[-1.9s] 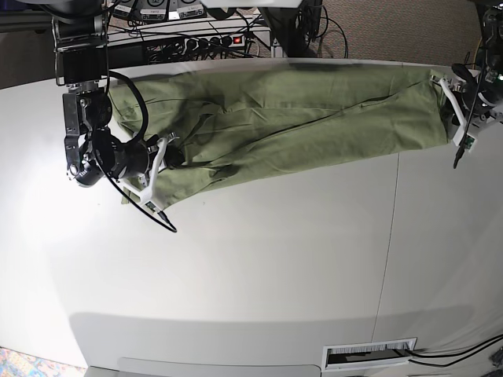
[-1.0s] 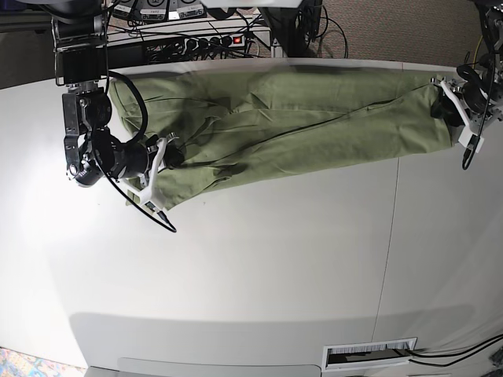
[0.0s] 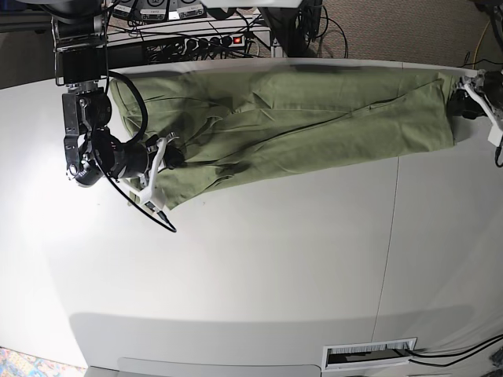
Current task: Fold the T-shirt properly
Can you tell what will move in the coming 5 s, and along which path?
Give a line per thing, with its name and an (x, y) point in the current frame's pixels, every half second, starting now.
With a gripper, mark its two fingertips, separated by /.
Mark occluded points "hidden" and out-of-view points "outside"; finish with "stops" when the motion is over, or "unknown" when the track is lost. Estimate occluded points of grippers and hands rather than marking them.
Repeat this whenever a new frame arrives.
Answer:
green T-shirt: (266, 125) (266, 125) (266, 125) (265, 125) (250, 127) (234, 130) (226, 130) stops
robot's left gripper: (462, 120)/(447, 116) (454, 120)/(442, 118) (442, 122)/(433, 120) (426, 119)/(425, 119) (379, 144)/(377, 143) (317, 135)/(316, 133) (269, 140)/(259, 127) (291, 138)/(280, 124) (358, 142)/(346, 132) (339, 120)/(338, 120) (283, 114)/(283, 114)

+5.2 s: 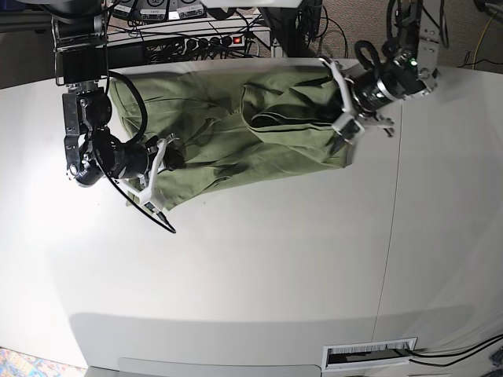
robot's left gripper: (314, 119)/(313, 119) (340, 138)/(340, 138) (281, 126)/(281, 125) (253, 161)/(247, 155) (301, 165)/(295, 159) (294, 136)/(288, 131) (285, 142)/(279, 137) (290, 154)/(284, 148) (325, 137)/(319, 130) (325, 132)/(320, 126) (324, 132)/(319, 126)
robot's right gripper: (176, 152)/(175, 152) (176, 153)/(175, 153) (176, 153)/(176, 153) (176, 153)/(175, 153) (176, 154)/(176, 154) (176, 154)/(175, 154) (175, 153)/(174, 153) (175, 159)/(175, 160) (164, 165)/(154, 172) (147, 148)/(131, 155) (146, 136)/(131, 143)

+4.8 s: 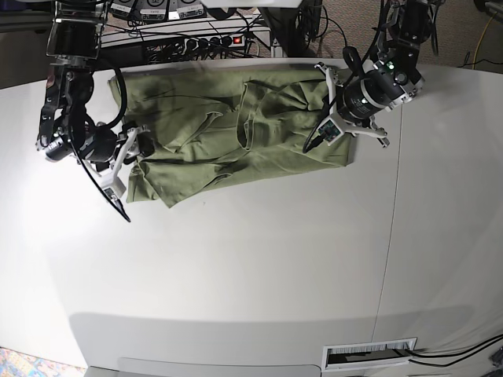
green T-shirt: (227, 129) (227, 129) (227, 129) (227, 128) (214, 130) (202, 134) (216, 136) (230, 139) (240, 144) (249, 142) (264, 135)
robot's left gripper: (325, 132)/(319, 126) (324, 132)/(319, 126) (324, 132)/(319, 126) (324, 133)/(318, 126) (310, 131)/(305, 125) (262, 116)/(257, 110) (247, 125)/(242, 119) (251, 128)/(246, 121) (280, 155)/(274, 150) (283, 159)/(277, 154) (304, 164)/(296, 157)
robot's right gripper: (148, 142)/(132, 150) (144, 132)/(129, 138) (171, 132)/(156, 137) (179, 129)/(177, 130) (140, 145)/(138, 146) (94, 159)/(92, 159) (162, 150)/(160, 151) (260, 132)/(258, 133) (275, 120)/(273, 122) (276, 117)/(275, 118) (301, 97)/(297, 104)

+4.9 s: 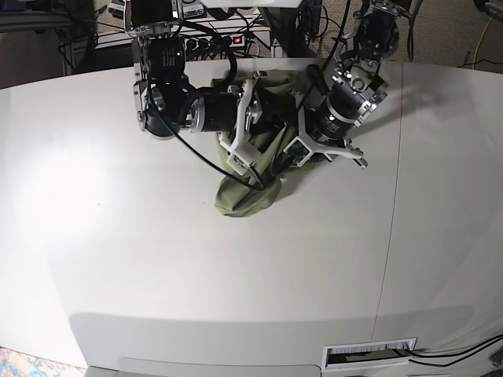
green T-shirt: (262, 137) (274, 129) (276, 127) (276, 126) (277, 126) (277, 126) (277, 126) (277, 126) (277, 126) (277, 126) (274, 139)
robot's left gripper: (300, 165)/(292, 157) (342, 172)/(335, 164) (384, 175)/(376, 168) (380, 165)/(372, 159) (377, 160)/(369, 153) (375, 133)/(367, 127) (356, 132)/(355, 131) (335, 83)/(334, 82) (307, 67)/(306, 66) (298, 63)/(297, 62) (296, 93)/(295, 92)
robot's right gripper: (296, 99)/(292, 106) (306, 93)/(303, 101) (292, 108)/(288, 116) (323, 73)/(321, 81) (292, 120)/(287, 129) (236, 126)/(231, 134) (229, 125)/(224, 132) stops

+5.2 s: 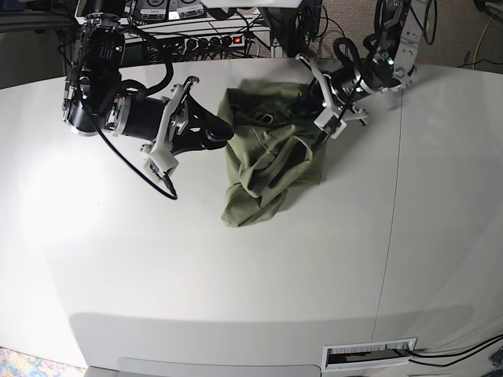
green T-shirt: (272, 148) (282, 177) (282, 177) (283, 177) (283, 177) (286, 178) (313, 174) stops
robot's left gripper: (299, 114)/(298, 113) (313, 148)/(313, 148) (313, 148)/(313, 147) (314, 148)/(313, 147) (314, 148)/(313, 147) (317, 149)/(316, 149) (345, 156)/(344, 156) (348, 167)/(340, 159) (399, 168)/(390, 161) (411, 158)/(401, 152) (410, 158)/(401, 152)
robot's right gripper: (226, 125)/(221, 133) (216, 143)/(209, 150) (239, 176)/(232, 183) (261, 192)/(248, 203) (256, 197)/(243, 208) (256, 198)/(256, 199) (273, 190)/(272, 190) (281, 180)/(270, 190) (292, 202)/(280, 214) (290, 201)/(281, 211) (309, 187)/(308, 187)

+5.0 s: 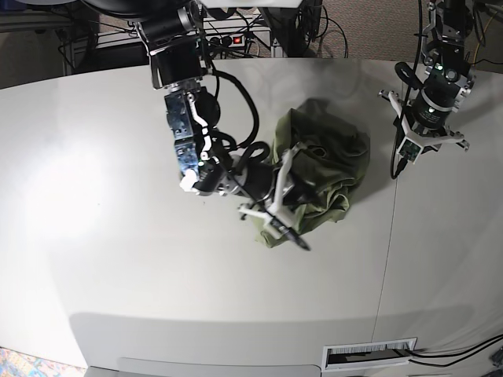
green T-shirt: (311, 173) (310, 173) (311, 173) (311, 173) (315, 172) (326, 169) (327, 168) (330, 166) (336, 163) stops
robot's left gripper: (410, 158)/(401, 152) (410, 157)/(400, 151) (409, 155)/(399, 149) (409, 155)/(399, 149) (407, 155)/(397, 149) (407, 154)/(397, 149) (407, 154)/(397, 148) (407, 154)/(397, 148) (433, 160)/(423, 155) (445, 176)/(442, 175) (391, 159)/(390, 158)
robot's right gripper: (309, 187)/(308, 187) (345, 166)/(345, 166) (290, 173)/(279, 184) (284, 170)/(272, 179) (291, 166)/(280, 174) (311, 165)/(301, 173) (329, 165)/(328, 166) (365, 125)/(364, 126) (362, 148)/(357, 159) (318, 171)/(312, 181) (303, 171)/(296, 180)

